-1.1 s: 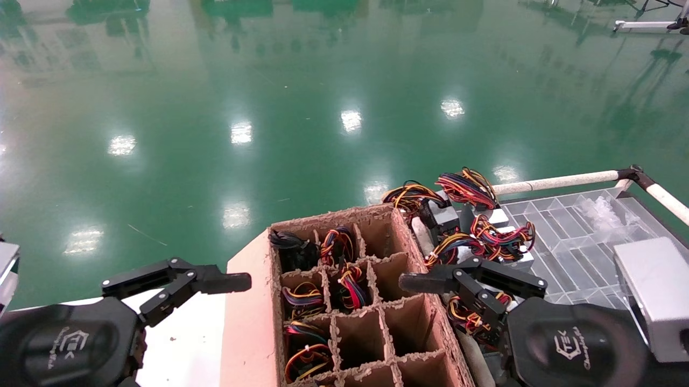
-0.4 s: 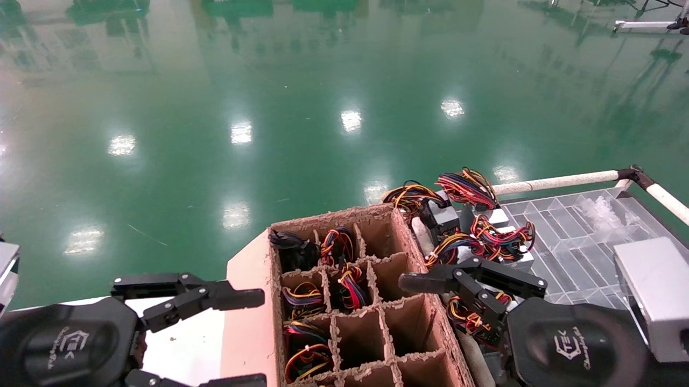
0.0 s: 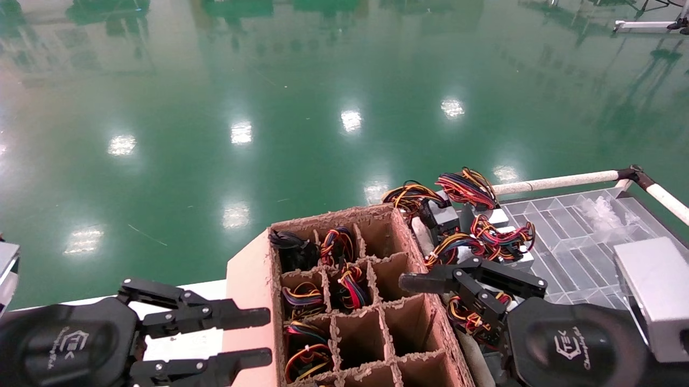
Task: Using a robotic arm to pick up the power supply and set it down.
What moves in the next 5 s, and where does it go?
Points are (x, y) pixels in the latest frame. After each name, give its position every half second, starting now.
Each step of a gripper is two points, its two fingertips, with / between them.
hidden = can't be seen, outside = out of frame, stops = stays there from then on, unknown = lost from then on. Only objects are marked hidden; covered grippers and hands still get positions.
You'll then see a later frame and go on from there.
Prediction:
grey power supply with coloured cables: (351, 295) (351, 295) (351, 295) (351, 295) (351, 295) (348, 285) (344, 275) (351, 241) (427, 184) (562, 170) (614, 223)
robot's left gripper: (265, 358)/(265, 312) (268, 339)/(268, 327) (268, 336)/(268, 330) (267, 343)/(267, 324) (262, 369)/(262, 303) outside/(252, 287) outside/(247, 281) stops
robot's right gripper: outside/(407, 307) (388, 358)/(398, 289) (366, 317)/(382, 270) (348, 307)/(362, 269) (346, 299)/(356, 274) (349, 291)/(352, 282) (346, 268)/(347, 266) (362, 197)/(364, 194) (443, 116)/(445, 113) (613, 79)/(615, 77) (675, 149)/(677, 148)

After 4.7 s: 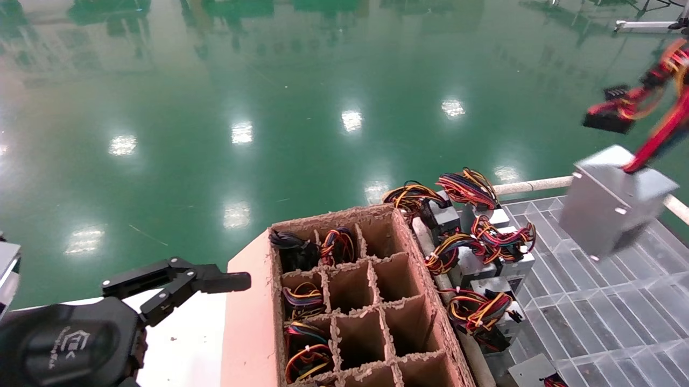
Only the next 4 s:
grey power supply with coloured cables: (622, 174) (608, 256) (568, 266) (536, 278) (540, 293) (545, 300) (549, 309) stops
robot's right gripper: (669, 93)/(671, 91) (650, 182)/(652, 180) (586, 215)/(588, 214) (563, 224)/(565, 223) (576, 245)/(577, 244) (580, 253)/(582, 252) (572, 246)/(579, 242) (538, 243)/(553, 228) (497, 262)/(514, 228)

